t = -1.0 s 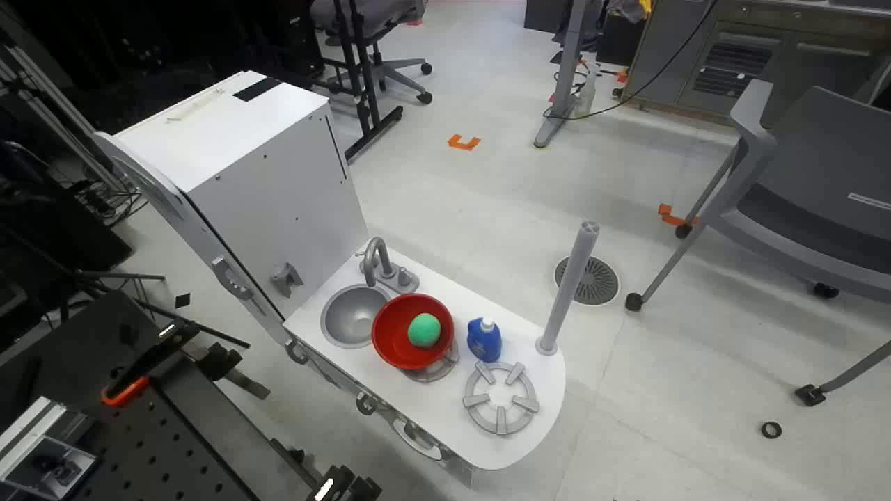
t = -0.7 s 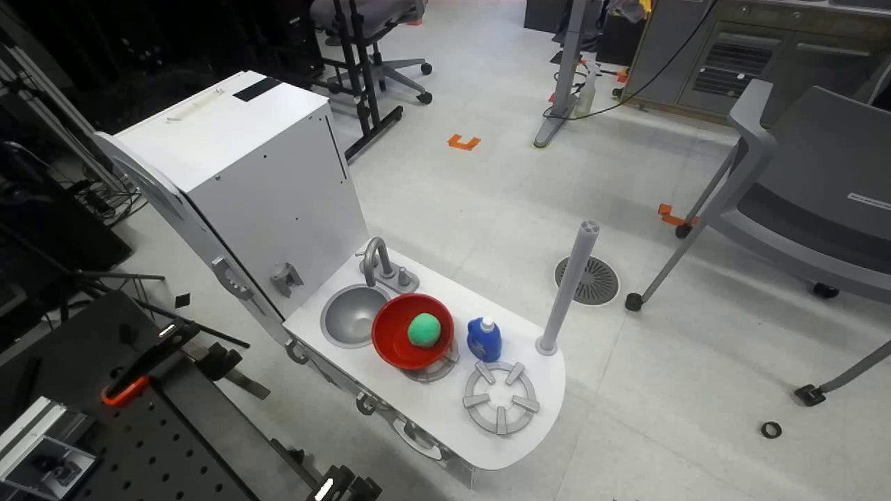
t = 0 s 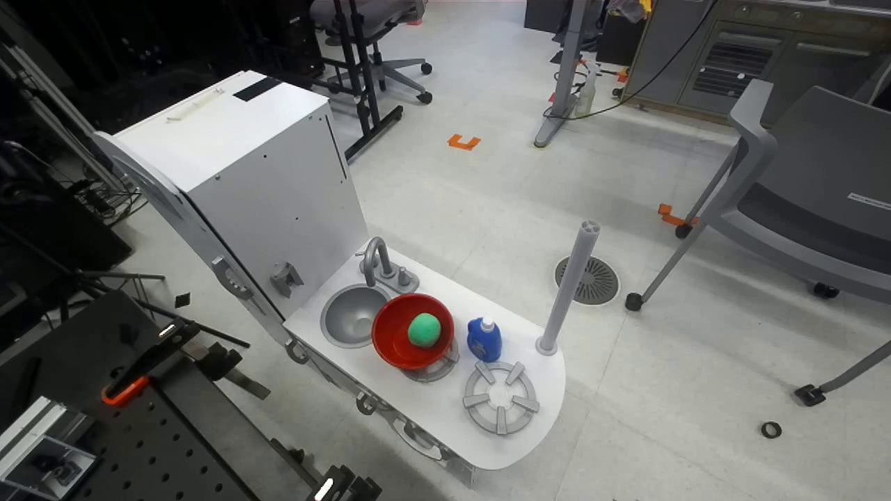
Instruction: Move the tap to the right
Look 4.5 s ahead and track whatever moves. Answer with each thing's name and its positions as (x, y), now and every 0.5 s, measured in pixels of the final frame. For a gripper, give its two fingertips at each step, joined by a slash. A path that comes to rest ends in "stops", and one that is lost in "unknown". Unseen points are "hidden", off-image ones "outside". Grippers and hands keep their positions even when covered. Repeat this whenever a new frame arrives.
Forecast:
grey curved toy tap: (376, 259) (376, 259) (376, 259) (376, 259) (376, 259) (376, 259) (383, 259) (393, 256) (397, 254) (400, 252)
gripper: outside/(13, 119) (256, 229)/(248, 184) (347, 268)/(336, 233) (367, 285)/(347, 259) (380, 294)/(356, 274) (374, 297)/(347, 282) (393, 291)/(365, 278) (406, 285)/(378, 270) (434, 291)/(409, 274) (443, 292)/(418, 273)

